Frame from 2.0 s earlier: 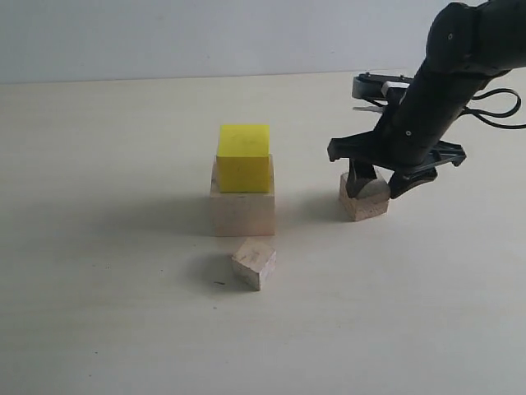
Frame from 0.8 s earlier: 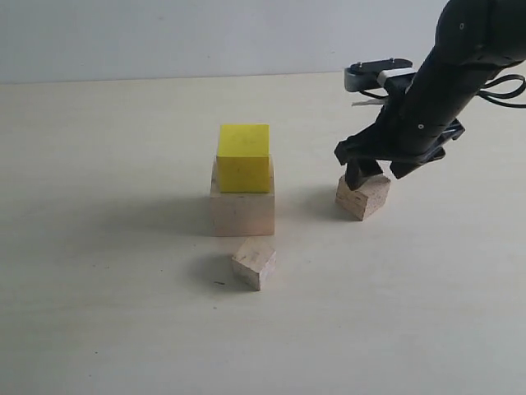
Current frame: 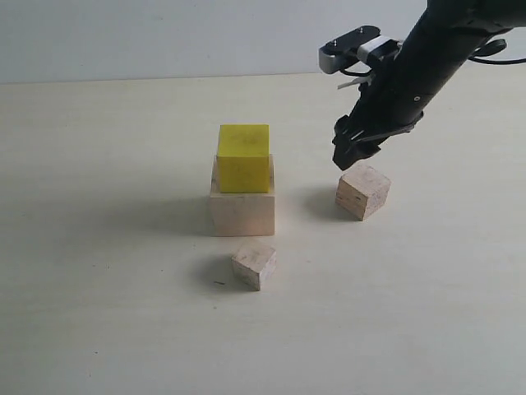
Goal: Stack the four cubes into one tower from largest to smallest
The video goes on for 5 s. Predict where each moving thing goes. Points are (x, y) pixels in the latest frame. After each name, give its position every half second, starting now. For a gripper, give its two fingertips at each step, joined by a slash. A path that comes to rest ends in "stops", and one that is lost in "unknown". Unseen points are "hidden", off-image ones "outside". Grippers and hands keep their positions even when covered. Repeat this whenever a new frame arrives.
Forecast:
medium wooden cube: (363, 191) (363, 191) (363, 191) (363, 191) (367, 176) (335, 86) (315, 57) (277, 48) (254, 100) (255, 104) (251, 111)
robot's right gripper: (340, 163)/(373, 140) (346, 188)/(377, 164) (352, 190)/(384, 167) (350, 197)/(382, 174) (356, 188)/(385, 172) (323, 85)/(360, 80) (293, 51)/(341, 53) (248, 38)/(306, 45) (227, 89)/(279, 95) (229, 96)/(280, 101) (226, 104)/(275, 108)

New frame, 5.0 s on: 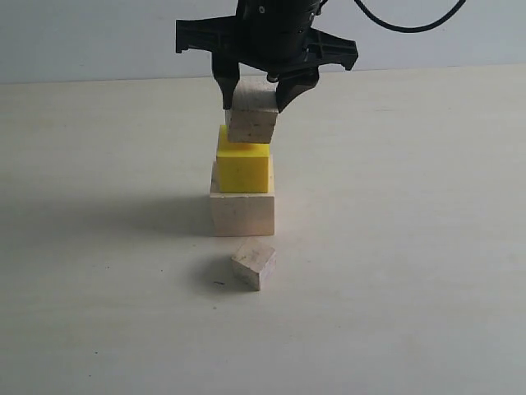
medium wooden cube: (251, 111) (248, 110) (250, 120) (249, 121) (249, 121) (248, 122) (246, 122) stops
robot's right gripper: (226, 104)/(275, 108) (223, 104)/(272, 108) (226, 114)/(274, 117) (225, 113)/(274, 116) (225, 113)/(274, 116) (216, 115)/(272, 119) (216, 110)/(273, 115) (210, 114)/(267, 120) (210, 115)/(267, 119) (213, 99)/(272, 103) (223, 76)/(251, 76)

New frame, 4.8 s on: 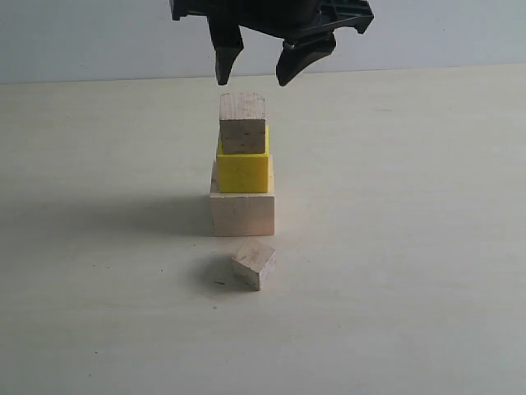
robot's right gripper: (219, 81)/(277, 82) (253, 109)/(254, 109) (312, 252)/(313, 252) (287, 241)/(299, 231) (261, 273)/(294, 246) (255, 266)/(288, 239) (260, 293)/(291, 264) (276, 274)/(308, 244) (270, 286)/(299, 256) (251, 296)/(277, 267) (242, 283)/(269, 256)

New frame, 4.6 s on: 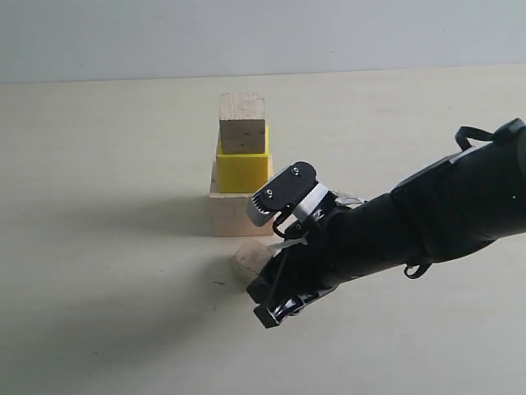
small wooden cube: (253, 263) (251, 262) (249, 261) (247, 259) (243, 259) (241, 259) (239, 259) stops
robot's right gripper: (251, 296)/(277, 268) (244, 289)/(270, 262) (253, 290)/(280, 263) (250, 295)/(280, 260) (236, 304)/(265, 268) (233, 317)/(260, 280) (240, 306)/(267, 269) (236, 300)/(262, 262) (228, 317)/(250, 277) (247, 318)/(267, 278) (243, 300)/(269, 253)

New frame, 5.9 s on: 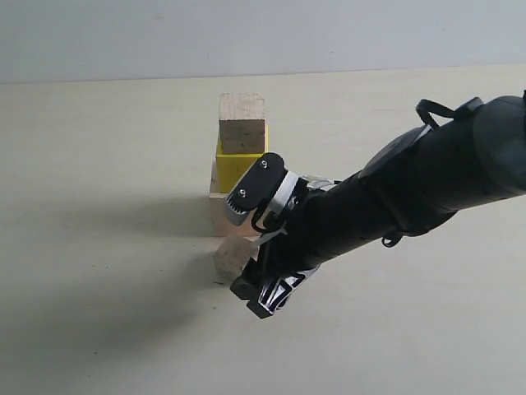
small wooden cube: (236, 260) (236, 260) (236, 260) (233, 261) (228, 262) (228, 262) (228, 262) (225, 262) (218, 260) stops
robot's left gripper: outside outside outside outside outside outside outside outside outside outside (76, 286)/(77, 286)
robot's right gripper: (237, 294)/(264, 249) (234, 290)/(263, 247) (232, 289)/(262, 246) (224, 299)/(253, 255) (224, 292)/(255, 251) (219, 298)/(251, 259) (219, 299)/(252, 264) (223, 289)/(249, 263) (241, 292)/(241, 292) (280, 260)/(280, 260) (432, 191)/(432, 191)

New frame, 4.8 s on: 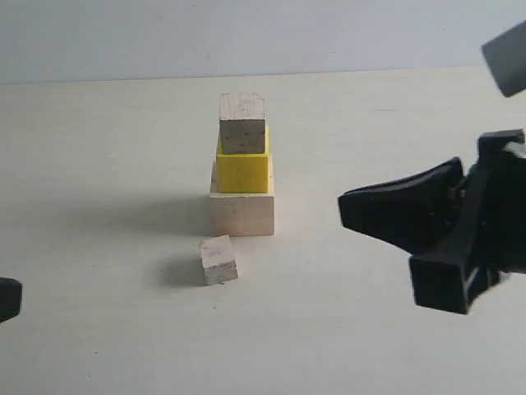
small wooden cube: (218, 260) (218, 260) (218, 260) (218, 260) (218, 260) (218, 260) hidden hidden hidden (196, 251) (199, 251)
robot's left gripper: (9, 300)/(10, 300) (158, 301)/(159, 302) (202, 299)/(203, 299) (185, 289)/(250, 282) (194, 297)/(252, 290) (212, 295)/(269, 288) (206, 292)/(261, 284) (198, 286)/(253, 278) (200, 277)/(255, 269) (178, 276)/(220, 272) (171, 275)/(213, 277)
robot's right gripper: (326, 216)/(326, 216) (522, 185)/(522, 185) outside outside outside outside stops

